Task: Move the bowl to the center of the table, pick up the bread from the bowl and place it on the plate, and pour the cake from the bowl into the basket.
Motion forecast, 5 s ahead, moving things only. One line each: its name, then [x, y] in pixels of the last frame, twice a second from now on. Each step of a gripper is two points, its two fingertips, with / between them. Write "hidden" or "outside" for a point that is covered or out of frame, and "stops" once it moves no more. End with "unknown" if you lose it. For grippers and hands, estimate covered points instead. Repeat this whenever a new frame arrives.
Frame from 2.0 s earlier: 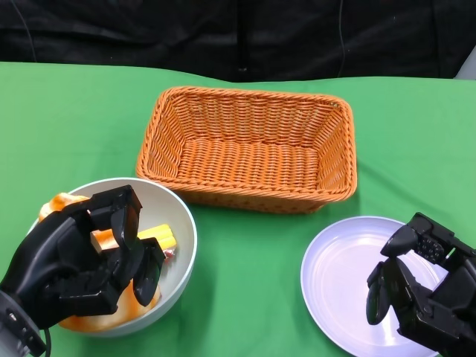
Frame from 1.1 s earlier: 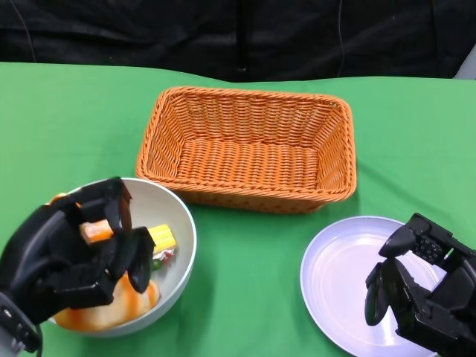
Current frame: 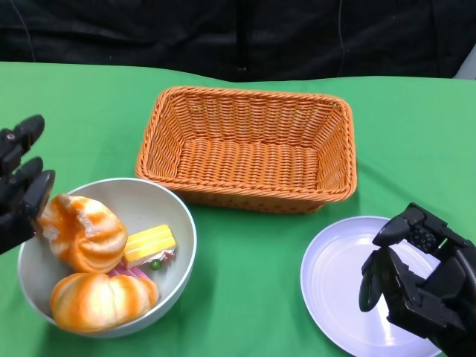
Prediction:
left gripper: [53, 171]/[42, 117] [38, 176]/[27, 126] [22, 186]/[18, 139] [32, 198]/[29, 152] [37, 199]/[33, 153] [36, 204]/[30, 158] [32, 205]/[29, 168] [35, 209]/[37, 184] [49, 212]/[54, 185] [65, 210]/[68, 181] [81, 208]/[82, 177]
right gripper: [364, 310]/[373, 242] [361, 309]/[368, 243] [358, 312]/[364, 247] [355, 321]/[361, 257] [357, 322]/[364, 261] stops

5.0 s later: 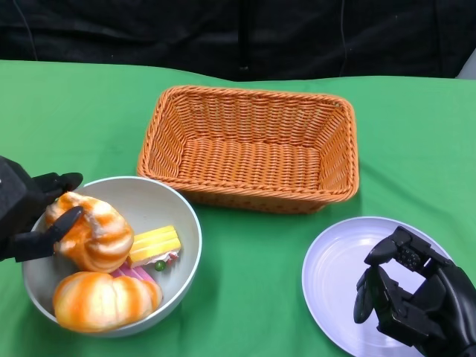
grey bowl: [112, 257] [134, 261] [161, 270] [181, 277] [195, 282] [202, 285] stops
ring-shaped bread: [90, 231] [114, 234] [142, 241] [163, 247] [179, 251] [186, 255] stops
croissant-shaped bread: [106, 301] [124, 308] [147, 317] [163, 325] [172, 329] [179, 333] stops
yellow cake slice: [154, 247] [175, 254] [201, 264] [220, 274] [234, 283] [241, 289] stops
left gripper: [81, 208]/[82, 177] [102, 202]/[106, 175] [128, 205]/[134, 179] [149, 210]/[158, 182] [163, 212]/[175, 181] [166, 213]/[180, 181] [155, 214]/[163, 174] [113, 221]/[145, 179] [87, 214]/[114, 213] [72, 238]/[90, 235] [71, 243]/[84, 238]
right gripper: [358, 322]/[365, 261] [358, 322]/[365, 261] [358, 323]/[365, 262] [358, 324]/[365, 264] [358, 326]/[365, 265] [358, 326]/[365, 266] [341, 327]/[344, 274] [306, 291]/[315, 257] [304, 292]/[289, 239] [252, 285]/[244, 228] [224, 268]/[220, 210]

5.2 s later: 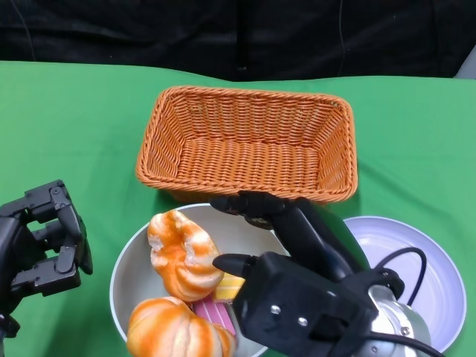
right gripper: [213, 262]/[210, 202] [201, 264]/[205, 202] [195, 271]/[201, 209] [181, 276]/[187, 215] [182, 277]/[190, 217] [182, 276]/[191, 214] [192, 276]/[190, 222] [202, 275]/[189, 229] [209, 277]/[189, 233] [202, 284]/[192, 222] [195, 290]/[194, 214]

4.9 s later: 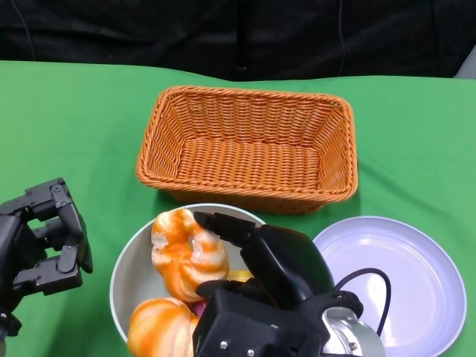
ring-shaped bread: [190, 255] [190, 254] [190, 254] [189, 255] [189, 255] [189, 255] [189, 255] [196, 248] [199, 248] [213, 254] [219, 237]
left gripper: [71, 244]/[83, 238] [72, 243]/[83, 237] [73, 244]/[84, 238] [74, 245]/[85, 239] [74, 243]/[85, 237] [70, 238]/[79, 231] [70, 232]/[77, 225] [66, 232]/[74, 225] stops
right gripper: [196, 290]/[193, 215] [193, 291]/[194, 210] [191, 285]/[198, 201] [188, 280]/[202, 191] [187, 285]/[206, 190] [180, 289]/[201, 192] [175, 289]/[196, 191] [196, 266]/[198, 196] [199, 257]/[181, 239] [213, 261]/[207, 263] [220, 251]/[213, 251]

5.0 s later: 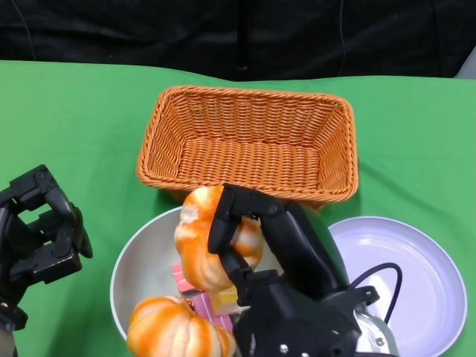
ring-shaped bread: [219, 237] [265, 206] [343, 201] [367, 227] [386, 244] [383, 240] [386, 246] [389, 255] stops
right gripper: [220, 251]/[213, 251] [279, 219]/[271, 217] [361, 199]/[363, 196] [380, 222]/[383, 219] [397, 236]/[399, 233] [393, 236]/[390, 226] [382, 236]/[404, 194] [389, 219]/[431, 168] [400, 209]/[411, 174] [380, 211]/[363, 193] [327, 248]/[302, 221]

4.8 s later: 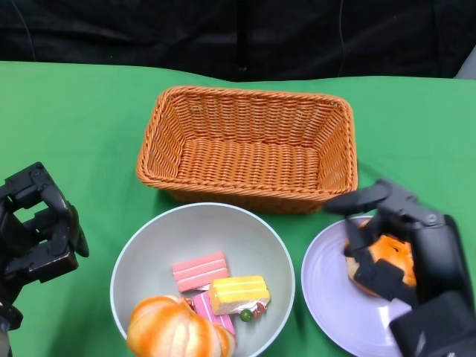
left gripper: [61, 226]/[69, 219] [64, 226]/[72, 218] [67, 225]/[74, 217] [68, 224]/[76, 217] [68, 226]/[76, 218] [69, 228]/[76, 220] [72, 230]/[79, 222] [74, 231]/[81, 223] [74, 231]/[80, 223] [72, 228]/[79, 221] [71, 227]/[78, 219]
right gripper: [348, 219]/[325, 206] [285, 305]/[256, 250] [248, 353]/[214, 277] [236, 356]/[200, 284] [227, 356]/[186, 296] [223, 355]/[180, 299] [222, 350]/[182, 288] [221, 346]/[184, 281] [222, 350]/[184, 284] [224, 355]/[179, 299] [225, 356]/[176, 307]

